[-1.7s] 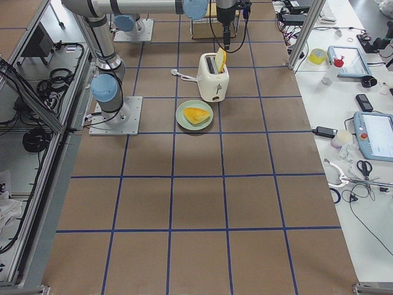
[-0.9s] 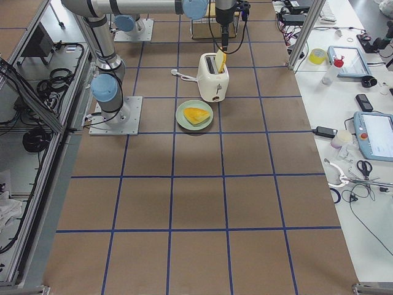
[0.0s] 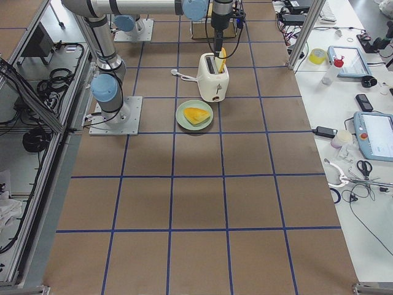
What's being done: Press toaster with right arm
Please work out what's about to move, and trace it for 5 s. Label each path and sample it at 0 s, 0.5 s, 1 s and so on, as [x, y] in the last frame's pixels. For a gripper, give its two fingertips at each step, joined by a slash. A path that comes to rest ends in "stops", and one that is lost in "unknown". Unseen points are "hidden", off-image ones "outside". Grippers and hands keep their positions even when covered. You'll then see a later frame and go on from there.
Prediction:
robot's right gripper: [216, 46]/[217, 58] [220, 56]/[222, 70] [227, 63]/[231, 78] [232, 66]/[235, 81] [229, 69]/[230, 81] [227, 77]/[227, 77] [225, 75]/[225, 75] [222, 80]/[222, 80] [219, 85]/[219, 85] [221, 85]/[221, 85] [222, 83]/[222, 83]

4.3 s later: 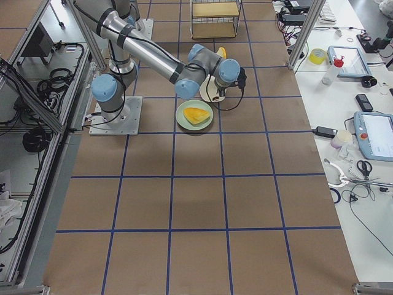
robot's right gripper: [220, 86]/[220, 86] [222, 83]/[222, 84] [220, 84]/[220, 84] [218, 86]/[218, 86] [217, 90]/[217, 90] [215, 94]/[215, 94] [214, 97]/[214, 97] [215, 96]/[215, 96] [216, 89]/[216, 90] [215, 78]/[215, 79] [216, 71]/[215, 80]

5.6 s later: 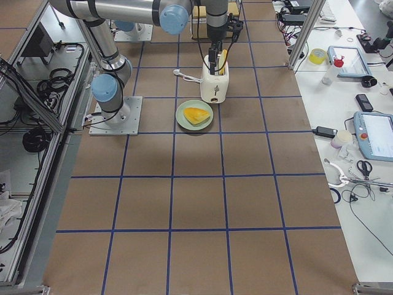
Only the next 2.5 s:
robot's right gripper: [220, 52]/[214, 66] [221, 43]/[216, 56] [220, 41]/[215, 53] [219, 40]/[217, 52] stops

